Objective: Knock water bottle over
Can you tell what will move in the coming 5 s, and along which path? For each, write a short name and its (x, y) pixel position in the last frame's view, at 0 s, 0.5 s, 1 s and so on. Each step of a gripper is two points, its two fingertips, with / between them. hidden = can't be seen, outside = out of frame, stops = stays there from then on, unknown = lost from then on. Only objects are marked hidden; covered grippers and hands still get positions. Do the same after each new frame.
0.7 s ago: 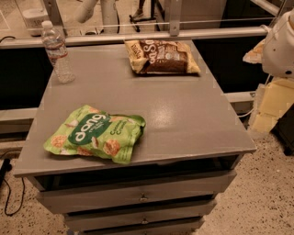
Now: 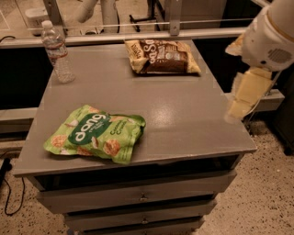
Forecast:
clear plastic water bottle: (58, 53) (58, 53) (58, 53) (58, 53) (58, 53) (58, 53) (58, 53) (58, 53) (58, 53) (59, 51) (66, 45)
robot gripper: (231, 120)/(227, 50) (178, 107)/(182, 46) (126, 95)/(138, 41) (90, 86)/(108, 38) (86, 84)/(105, 38) (78, 81)/(99, 39) (64, 79)/(87, 42) (57, 76)/(79, 43) (46, 69)/(66, 43) (47, 60)/(57, 48) (56, 53)/(62, 44)

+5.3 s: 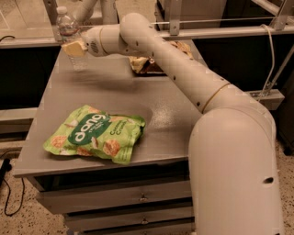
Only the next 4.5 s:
clear plastic water bottle: (72, 39) (89, 24) (104, 24) (115, 40) (118, 55) (117, 68) (115, 78) (118, 84) (123, 90) (126, 98)
robot gripper: (63, 48)/(69, 39) (81, 35)/(87, 26) (96, 35)/(101, 25) (111, 53)/(115, 42) (116, 67)/(119, 56) (116, 80)/(119, 68) (113, 90)/(117, 78) (111, 97)/(119, 72) (109, 100)/(121, 59) (112, 90)/(124, 44)

